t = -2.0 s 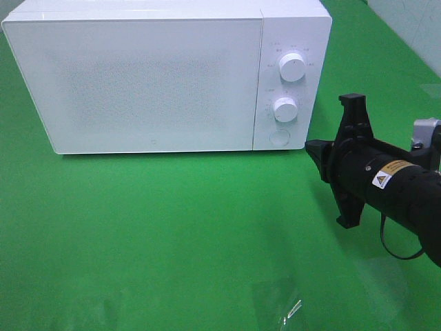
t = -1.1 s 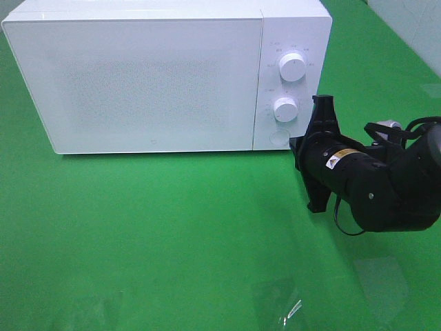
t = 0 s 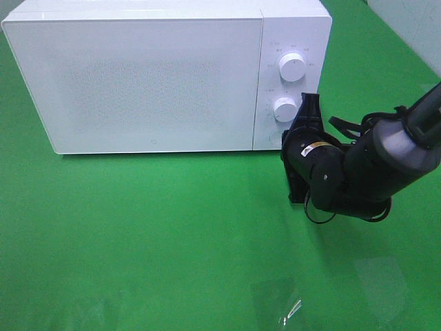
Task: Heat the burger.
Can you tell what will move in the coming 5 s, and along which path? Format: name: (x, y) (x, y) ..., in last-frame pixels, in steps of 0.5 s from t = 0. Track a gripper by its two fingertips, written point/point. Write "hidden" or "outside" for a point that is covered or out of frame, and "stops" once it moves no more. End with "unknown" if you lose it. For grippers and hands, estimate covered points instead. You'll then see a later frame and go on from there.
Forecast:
white microwave door: (141, 85) (141, 85) (141, 85) (141, 85) (141, 85) (117, 109) (93, 133) (78, 147) stops
right gripper: (283, 135)/(283, 140) (281, 135)/(281, 140) (279, 136)/(279, 141) (279, 135)/(279, 140) (277, 133)/(277, 138) (277, 133)/(277, 138) (277, 133)/(277, 138) (277, 132)/(277, 137) (279, 139)/(280, 144) (272, 153)/(274, 158) (273, 168)/(276, 172)

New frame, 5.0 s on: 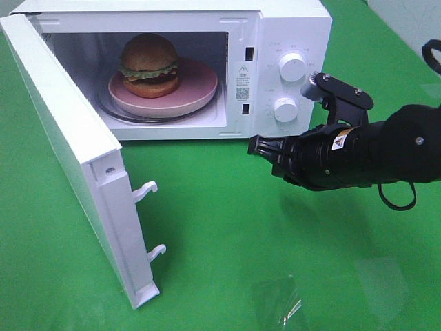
right gripper: (273, 168)/(276, 172) (286, 178)/(289, 182) (296, 170)/(301, 170) (298, 147)/(304, 135) (295, 143)/(296, 110) (293, 153)/(293, 107) (275, 150)/(275, 102) (239, 141)/(239, 98) (203, 132)/(203, 93) (187, 127)/(187, 90) (180, 126)/(181, 90)

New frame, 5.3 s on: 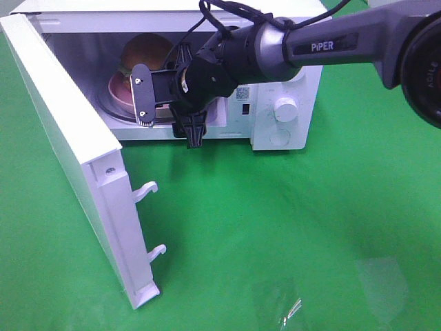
pink plate: (163, 88) (165, 88) (167, 88) (171, 84) (167, 84) (163, 94) (171, 114) (201, 125) (263, 144) (334, 166) (393, 174)
burger with lettuce: (149, 66) (152, 66) (156, 66) (170, 60) (164, 59) (157, 66) (160, 83) (189, 90) (250, 103) (321, 119) hidden
right gripper: (175, 127)/(176, 91) (172, 124)/(172, 95) (168, 121)/(169, 100) (166, 110)/(166, 104) (169, 113)/(169, 106) (181, 125)/(181, 118) (197, 143)/(197, 136) (235, 155)/(235, 148) (293, 187)/(291, 175) (358, 225)/(354, 209) outside

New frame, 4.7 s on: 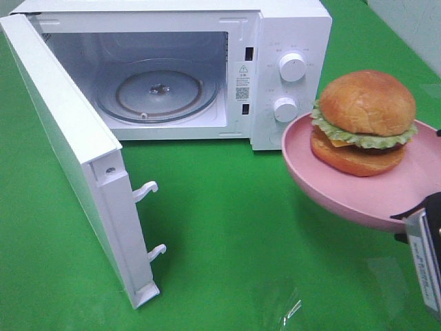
pink plate: (375, 171) (405, 175) (435, 180) (440, 224) hidden (440, 252) (440, 247) stops
right gripper: (396, 237)/(391, 217) outside outside (440, 259)/(440, 245) (440, 266)/(440, 250) (440, 270)/(439, 252) (391, 246)/(421, 227) (424, 237)/(413, 216) outside outside outside

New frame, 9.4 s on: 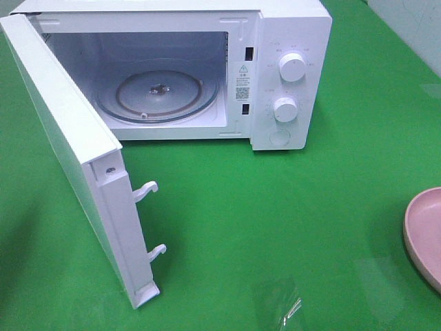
white microwave door: (78, 147) (78, 147) (78, 147) (85, 144) (103, 137) (125, 121) (136, 99) (140, 89) (141, 86) stops
left gripper: outside outside outside (45, 116)/(50, 120) (60, 115)/(65, 119) (85, 114)/(90, 118) (124, 94)/(130, 97) (165, 83)/(170, 86) (196, 78)/(201, 81) (209, 86)/(216, 89) (217, 103)/(225, 107)

